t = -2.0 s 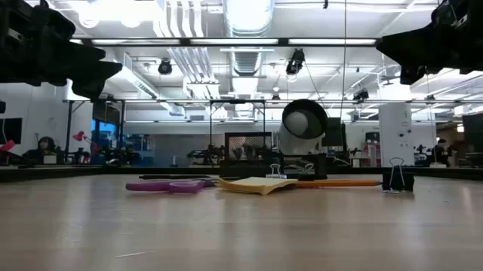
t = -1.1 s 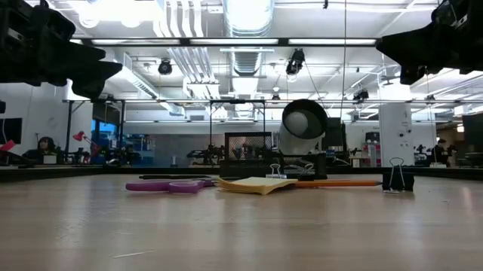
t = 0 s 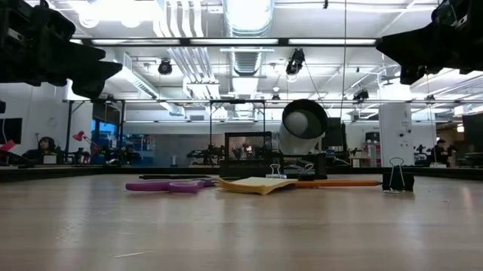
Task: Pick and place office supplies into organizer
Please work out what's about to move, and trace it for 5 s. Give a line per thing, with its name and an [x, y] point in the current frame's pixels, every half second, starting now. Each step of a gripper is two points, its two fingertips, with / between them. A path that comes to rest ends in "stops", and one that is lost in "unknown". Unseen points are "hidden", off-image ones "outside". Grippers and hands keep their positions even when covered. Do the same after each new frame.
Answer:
black mesh desk organizer: [270, 160] [270, 160] [270, 160] [270, 160] [270, 160] [270, 160] [270, 160] [270, 159] [269, 159] [263, 157] [255, 156]
purple scissors: [181, 185] [181, 185] [181, 185] [181, 185] [181, 185] [181, 185] [181, 185] [181, 185] [181, 185] [175, 185] [170, 185]
orange pencil: [321, 184] [321, 184] [321, 184] [321, 184] [321, 184] [321, 184] [321, 184] [321, 184] [321, 184] [328, 184] [336, 185]
black binder clip: [398, 179] [398, 179] [398, 179] [398, 179] [398, 179] [398, 179] [398, 179] [398, 179] [398, 179] [406, 180] [418, 180]
black binder clip: [306, 175] [306, 175] [306, 175] [306, 175] [306, 175] [306, 175] [306, 175] [306, 175] [306, 175] [316, 176] [328, 178]
robot's left gripper: [115, 75]/[99, 64] [115, 75]/[99, 64] [115, 75]/[99, 64] [115, 74]/[100, 60] outside [118, 59]/[108, 42] [115, 90]/[105, 80] [115, 90]/[107, 80] [115, 90]/[107, 80] [115, 86]/[107, 75] [115, 86]/[107, 74]
robot's right gripper: [378, 43]/[375, 47] [386, 10]/[382, 18] [356, 1]/[353, 10] outside outside [229, 78]/[230, 81] [228, 121]/[229, 118] [235, 142]/[237, 139] [236, 149]/[239, 147] [227, 145]/[227, 145] [217, 137]/[217, 137]

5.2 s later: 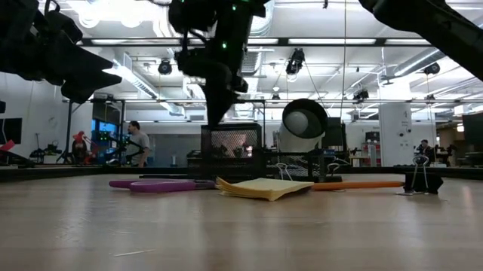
black binder clip: [422, 181] [422, 181] [422, 181] [422, 181] [422, 181] [422, 181] [422, 181] [422, 181] [401, 155] [307, 124] [228, 127]
robot's left gripper: [115, 86]/[107, 74] [115, 87]/[107, 76] [114, 88]/[108, 71] [117, 77]/[110, 58] [117, 78]/[110, 58] [117, 77]/[112, 57] [119, 80]/[115, 60] [120, 80]/[116, 62] [120, 81]/[117, 62] [121, 85]/[118, 67] [123, 94]/[121, 77]
robot's right gripper: [211, 126]/[212, 126] [217, 93]/[219, 95] [272, 76]/[266, 81] [381, 63]/[374, 70] [445, 137]/[454, 140] [424, 157]/[443, 162] [417, 180]/[435, 183] [418, 177]/[426, 179] [417, 170]/[417, 170] [284, 103]/[284, 103] [227, 123]/[227, 123]

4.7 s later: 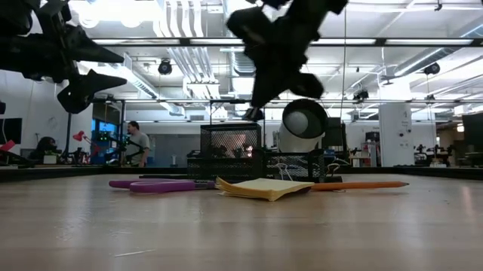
orange pencil: [338, 185] [338, 185] [338, 185] [338, 185] [338, 185] [338, 185] [335, 185] [334, 185] [335, 185] [341, 186] [299, 165]
black binder clip: [253, 114] [211, 135] [232, 151] [237, 171] stops
black binder clip: [331, 178] [331, 178] [331, 178] [331, 178] [331, 178] [331, 178] [328, 178] [326, 178] [326, 178] [330, 178] [316, 134]
robot's left gripper: [121, 88]/[119, 70] [123, 97]/[122, 81] [123, 99]/[122, 82] [123, 100]/[122, 83] stops
robot's right gripper: [251, 108]/[251, 108] [215, 127]/[215, 127] [231, 145]/[232, 145] [240, 150]/[248, 151] [300, 124]/[299, 124] [339, 155]/[331, 149] [341, 168]/[334, 161] [338, 167]/[331, 161] [332, 179]/[329, 174] [334, 181]/[331, 179] [334, 163]/[334, 163]

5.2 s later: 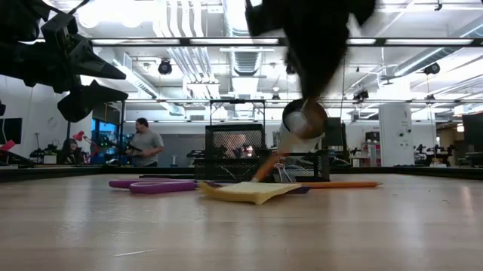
black mesh desk organizer: [257, 158] [257, 158] [257, 158] [257, 158] [257, 158] [257, 158] [257, 158] [257, 158] [265, 158] [278, 158] [278, 158]
orange pencil: [278, 154] [138, 193] stops
orange pencil: [325, 184] [325, 184] [325, 184] [325, 184] [325, 184] [325, 184] [325, 184] [325, 184] [339, 186] [364, 190] [364, 190]
black binder clip: [239, 172] [239, 172] [239, 172] [239, 172] [239, 172] [239, 172] [239, 172] [239, 172] [244, 172] [253, 172] [253, 172]
black binder clip: [309, 111] [241, 134] [234, 149] [226, 164] [225, 169] [225, 171] [225, 171] [225, 171] [230, 171] [239, 171] [239, 171]
black binder clip: [285, 177] [285, 177] [285, 177] [285, 177] [285, 177] [285, 177] [285, 177] [285, 177] [291, 177] [301, 178] [301, 178]
robot's right gripper: [303, 113]/[303, 113] [241, 125]/[241, 125] [229, 154]/[229, 154] [225, 155]/[225, 155] [234, 138]/[244, 137] [287, 161]/[283, 161] [285, 169]/[282, 168] [288, 175]/[286, 175] [296, 177]/[295, 177] [317, 150]/[317, 150] [315, 156]/[314, 156]

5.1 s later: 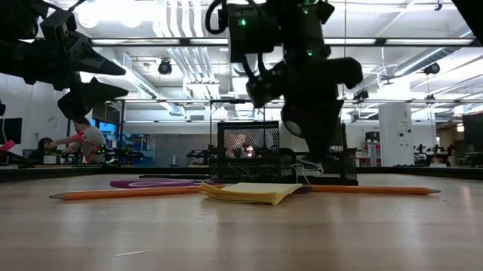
black mesh desk organizer: [278, 158] [276, 158] [276, 158] [273, 159] [281, 159] [288, 159] stops
orange pencil: [364, 190] [364, 190] [364, 190] [364, 190] [364, 190] [364, 190] [362, 189] [355, 189] [349, 188] stops
black binder clip: [253, 172] [251, 172] [251, 172] [251, 172] [257, 172] [263, 172] stops
black binder clip: [239, 171] [238, 171] [238, 171] [237, 171] [243, 171] [249, 171] stops
black binder clip: [301, 178] [301, 178] [301, 178] [301, 178] [301, 178] [301, 178] [297, 178] [286, 177] [280, 177] stops
robot's right gripper: [321, 161]/[320, 161] [306, 167]/[300, 168] [306, 175]/[300, 175] [307, 174]/[302, 174] [307, 174]/[305, 173] [313, 168]/[313, 165] [310, 182]/[309, 178] [296, 179]/[295, 179] [290, 171]/[287, 171] [290, 166]/[286, 164] [281, 156]/[269, 154]

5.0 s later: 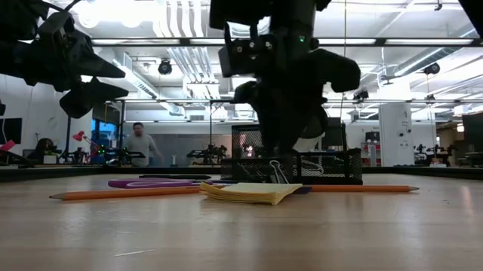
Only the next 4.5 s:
black binder clip: [281, 177] [281, 177] [284, 177] [291, 178] [302, 178] [313, 178] [298, 151] [273, 155] [262, 167] [261, 170]
robot's right gripper: [281, 156]/[269, 154] [279, 167]/[268, 165] [285, 173]/[275, 171] [291, 175]/[284, 174] [294, 175]/[290, 175] [310, 175]/[306, 174] [303, 150]/[303, 150] [263, 144]/[263, 144] [262, 150]/[262, 150] [293, 130]/[280, 133]

